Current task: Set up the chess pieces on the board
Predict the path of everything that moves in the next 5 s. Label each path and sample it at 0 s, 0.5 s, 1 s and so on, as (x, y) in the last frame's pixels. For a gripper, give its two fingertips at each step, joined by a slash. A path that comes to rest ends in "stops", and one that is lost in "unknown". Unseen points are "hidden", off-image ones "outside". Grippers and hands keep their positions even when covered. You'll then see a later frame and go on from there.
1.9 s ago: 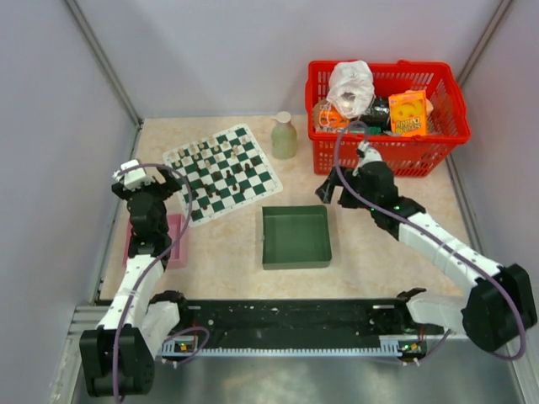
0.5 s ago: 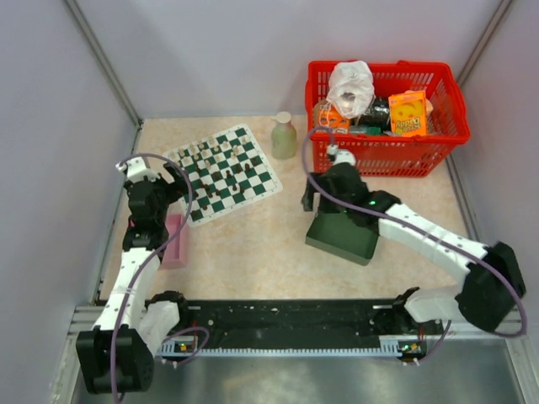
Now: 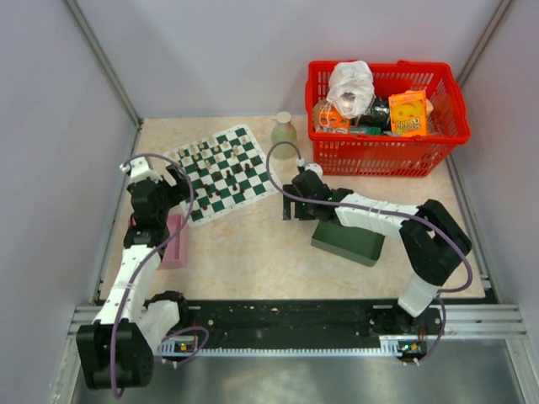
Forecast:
green tray: (350, 231) (395, 238) stops
pink tray: (155, 242) (155, 242) (155, 242) (153, 242) (143, 246) stops
green and white chessboard: (221, 173) (221, 173) (221, 173) (221, 173) (221, 173) (221, 173) (221, 173) (223, 174) (226, 176) (231, 178) (234, 183)
white chess piece: (206, 164) (206, 164) (206, 164) (206, 164) (206, 164) (206, 164) (206, 164) (208, 164) (212, 166) (217, 168) (220, 172)
white chess piece: (235, 151) (235, 151) (235, 151) (235, 151) (235, 151) (235, 151) (235, 151) (237, 153) (241, 155) (247, 157) (250, 161)
robot's left gripper: (163, 189)/(188, 177) (175, 190)/(199, 180) (192, 202)/(213, 192) (190, 215)/(211, 203) (177, 222)/(199, 207) (175, 221)/(197, 206) (175, 221)/(197, 206) (175, 221)/(197, 206) (174, 219)/(197, 204) (180, 219)/(200, 206) (177, 225)/(193, 210)
robot's right gripper: (286, 213)/(310, 212) (332, 212)/(355, 216) (284, 197)/(302, 199) (273, 187)/(291, 188) (271, 185)/(284, 185) (272, 185)/(281, 184) (275, 185)/(281, 184) (279, 186)/(279, 186) (282, 193)/(282, 193) (285, 198)/(286, 198) (287, 200)/(288, 200)

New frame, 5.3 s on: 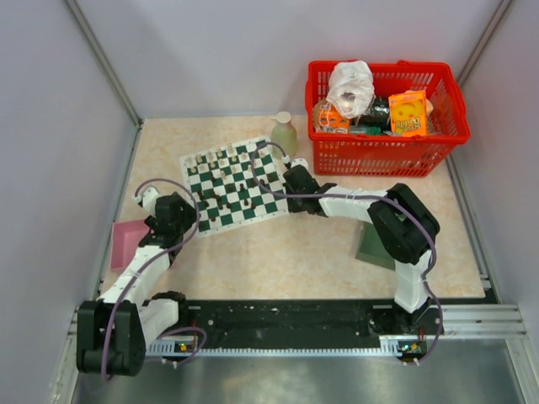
green and white chessboard: (236, 185) (239, 191) (243, 199) (247, 205) (254, 212) (263, 220) (269, 227) stops
white chess piece: (222, 174) (226, 180) (228, 187) (233, 193) (239, 199) (249, 207) (256, 213) stops
white chess piece: (252, 163) (255, 169) (259, 176) (263, 182) (270, 189) (280, 198) (288, 206) (291, 210) stops
robot's left gripper: (176, 225)/(192, 210) (174, 223)/(191, 208) (173, 222)/(191, 206) (172, 220)/(191, 205) (171, 220)/(191, 205) (173, 213)/(193, 199) (173, 203)/(194, 189) (174, 199)/(196, 186) stops
robot's right gripper: (291, 205)/(292, 205) (295, 211)/(296, 211) (301, 219)/(301, 218) (305, 226)/(306, 226) (310, 233)/(311, 233) (321, 245)/(321, 245) (325, 257)/(325, 257) (324, 265)/(331, 264) (301, 199)/(316, 197) (288, 192)/(298, 191) (288, 194)/(297, 193)

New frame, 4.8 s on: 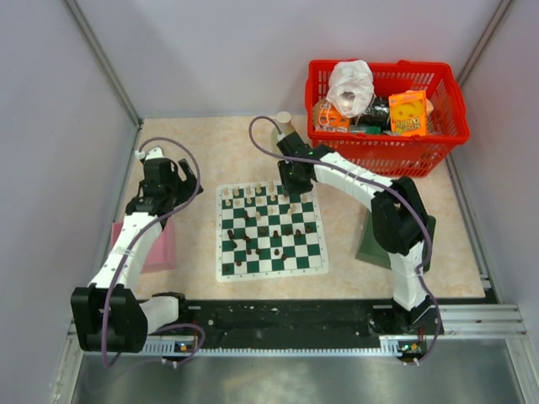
white chess piece: (258, 215) (258, 215) (258, 215) (258, 215) (258, 215) (258, 215) (258, 215) (258, 215) (258, 215) hidden (279, 186)
robot's right gripper: (286, 195)/(296, 193) (300, 194)/(309, 192) (289, 196)/(299, 194) (258, 196)/(268, 193) (252, 208)/(260, 205) (252, 211)/(259, 209) (252, 213)/(258, 211) (254, 215)/(259, 212) (256, 214)/(259, 213) (265, 189)/(268, 188) (281, 182)/(284, 182)

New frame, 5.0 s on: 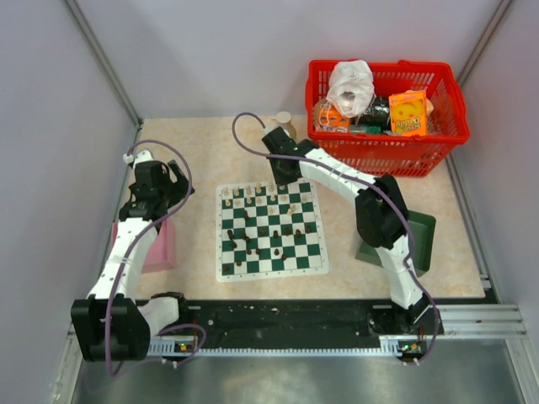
white chess piece: (291, 210) (291, 210) (291, 210) (291, 210) (291, 210) (291, 210) (291, 210) (291, 210) (290, 204) (288, 194) (286, 184)
robot's right gripper: (281, 183)/(284, 183) (282, 187)/(284, 186) (280, 186)/(284, 185) (274, 178)/(284, 175) (288, 193)/(298, 190) (287, 199)/(297, 197) (289, 204)/(297, 202) (290, 204)/(297, 203) (291, 207)/(296, 205) (291, 199)/(295, 198) (287, 180)/(291, 179)

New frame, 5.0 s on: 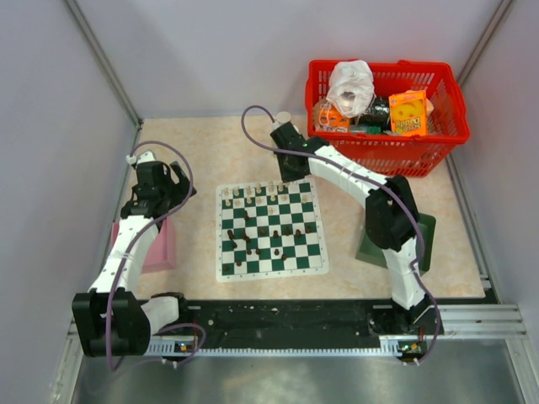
white chess piece: (286, 184) (281, 175) (268, 152) (260, 147) (258, 146) (257, 145) (256, 144) (256, 147) (251, 155) (238, 183) (235, 185)
robot's left gripper: (166, 202)/(190, 187) (196, 176)/(217, 169) (229, 138)/(231, 138) (252, 147)/(246, 144) (254, 145)/(249, 143) (254, 146)/(250, 144) (253, 144)/(252, 143) (253, 145)/(253, 144) (251, 151)/(252, 151) (235, 180)/(237, 180) (232, 182)/(234, 182)
robot's right gripper: (287, 180)/(291, 179) (282, 170)/(286, 169) (273, 148)/(277, 148) (267, 142)/(270, 142) (266, 143)/(269, 142) (266, 142)/(269, 141) (265, 141)/(268, 141) (272, 139)/(275, 138) (289, 142)/(293, 141) (289, 181)/(293, 180) (293, 191)/(297, 190)

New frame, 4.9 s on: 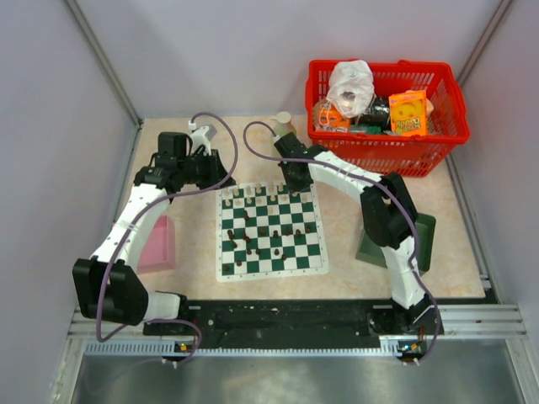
white chess piece: (235, 185) (235, 184) (235, 184) (238, 184) (247, 186) (270, 194) (282, 203) (283, 208) stops
robot's left gripper: (232, 182)/(234, 182) (232, 180)/(234, 180) (232, 180)/(234, 180) (235, 180)/(237, 181) (242, 181)/(244, 181) (268, 185)/(271, 186) (281, 205)/(284, 207) (278, 207)/(281, 208) (278, 208)/(281, 210) (278, 206)/(288, 213) (258, 174)/(279, 183)
robot's right gripper: (293, 191)/(297, 190) (291, 188)/(294, 187) (292, 186)/(295, 185) (285, 178)/(294, 175) (287, 163)/(297, 160) (318, 149)/(334, 149) (342, 142)/(361, 145) (341, 145)/(360, 148) (338, 145)/(357, 149) (335, 147)/(355, 150) (323, 154)/(342, 155)

